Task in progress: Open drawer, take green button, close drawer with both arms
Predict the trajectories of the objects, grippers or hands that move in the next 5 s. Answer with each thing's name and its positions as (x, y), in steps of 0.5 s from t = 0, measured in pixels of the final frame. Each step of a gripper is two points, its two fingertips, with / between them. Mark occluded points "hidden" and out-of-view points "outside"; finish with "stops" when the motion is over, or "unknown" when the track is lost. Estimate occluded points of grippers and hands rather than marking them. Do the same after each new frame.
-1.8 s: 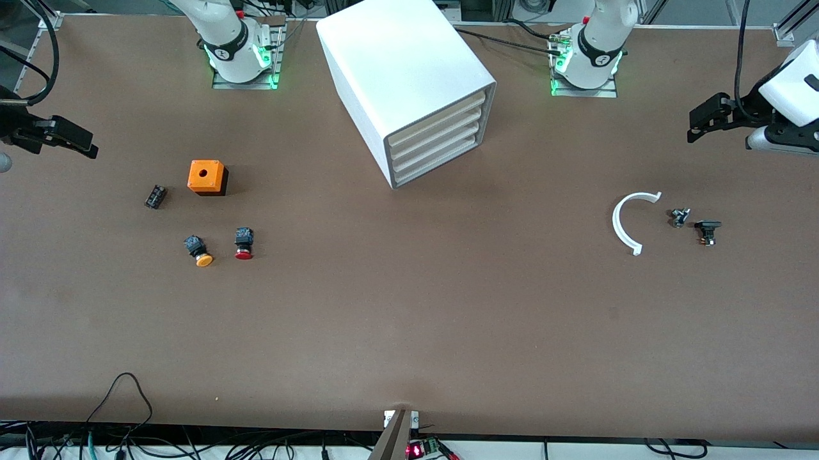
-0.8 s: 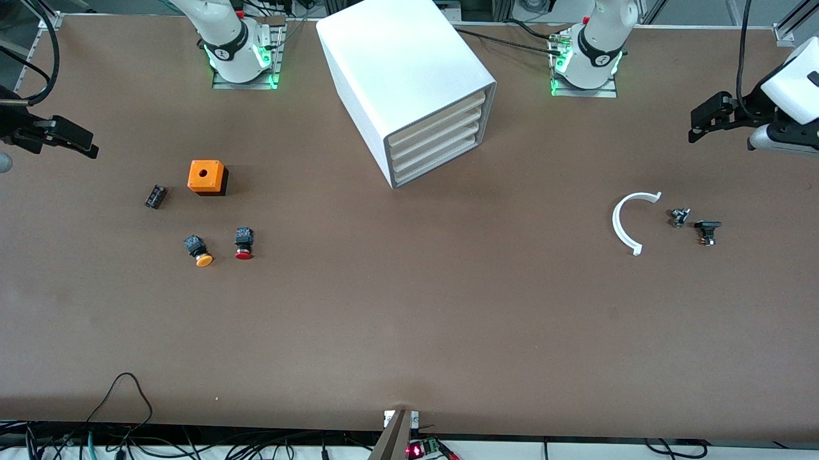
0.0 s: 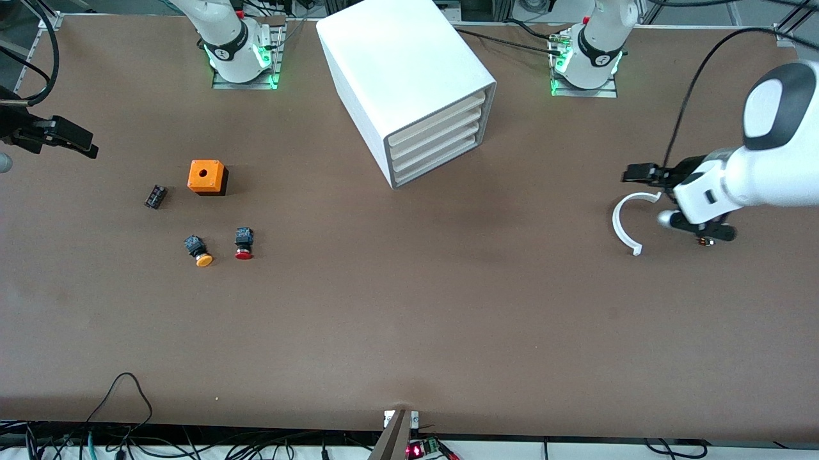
white drawer: (418, 128) (418, 128) (418, 128) (418, 128) (422, 133) (451, 169) (457, 176) stops
robot's left gripper: (623, 177)/(661, 187) (522, 181)/(543, 190) (462, 147)/(479, 157) (447, 138)/(462, 147) (454, 148)/(459, 151) (503, 197)/(510, 201) (554, 229)/(578, 241) (658, 179)/(699, 198) (679, 140)/(734, 146) (680, 145)/(734, 149) (692, 151)/(744, 153)
robot's right gripper: (42, 149)/(93, 154) (41, 148)/(92, 154) (41, 148)/(92, 154) (41, 148)/(92, 154) (41, 148)/(92, 154) (48, 153)/(99, 157) (120, 182)/(168, 178) (257, 204)/(300, 186) (380, 197)/(407, 164) (440, 198)/(451, 162) (444, 200)/(447, 168)

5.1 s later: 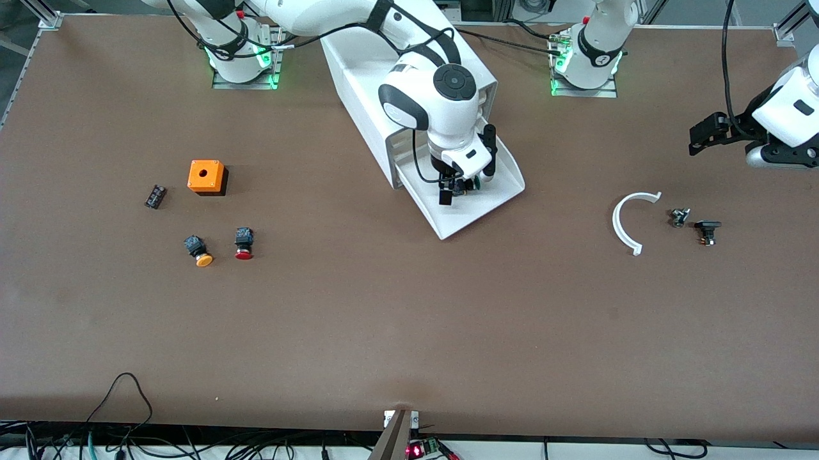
green push button: (463, 187) (463, 187) (463, 187) (463, 187) (467, 188) (424, 224) (343, 256) (300, 251) (292, 241) stops
white drawer: (457, 176) (457, 176) (457, 176) (457, 176) (457, 176) (457, 176) (457, 176) (457, 176) (457, 176) (443, 159) (424, 134)
robot's left gripper: (692, 151)/(744, 153) (692, 151)/(744, 153) (692, 151)/(744, 153) (692, 151)/(744, 153) (694, 156)/(746, 158) (688, 168)/(737, 171) (643, 208)/(686, 205) (562, 246)/(595, 235) (498, 231)/(527, 217) (474, 208)/(501, 193) (449, 168)/(476, 154)
robot's right gripper: (444, 202)/(446, 170) (454, 203)/(454, 173) (454, 203)/(453, 174) (455, 199)/(453, 180) (457, 198)/(458, 185) (412, 229)/(422, 216) (333, 252)/(351, 246) (282, 238)/(298, 240) (285, 231)/(300, 232) (275, 233)/(302, 237) (250, 235)/(287, 242)

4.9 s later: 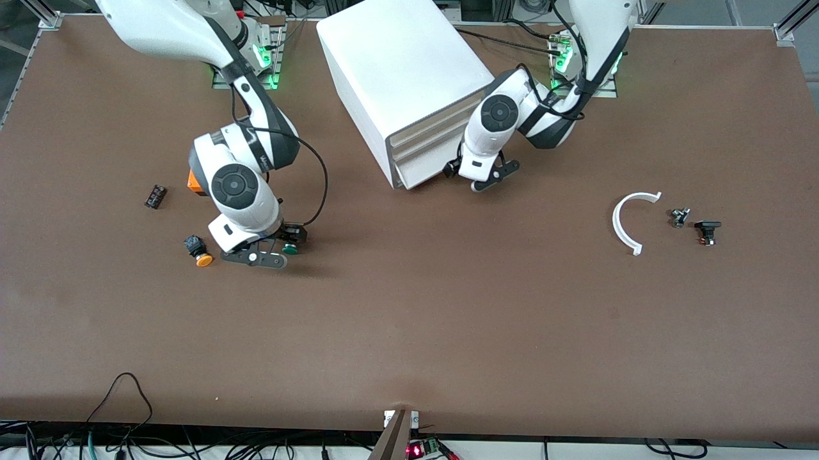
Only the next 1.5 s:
robot's left gripper: (452, 173)/(479, 158) (442, 159)/(470, 146) (465, 186)/(497, 176) (578, 176)/(623, 173)
robot's right gripper: (256, 235)/(292, 241) (206, 226)/(249, 237) (111, 203)/(161, 215) (47, 166)/(101, 173)

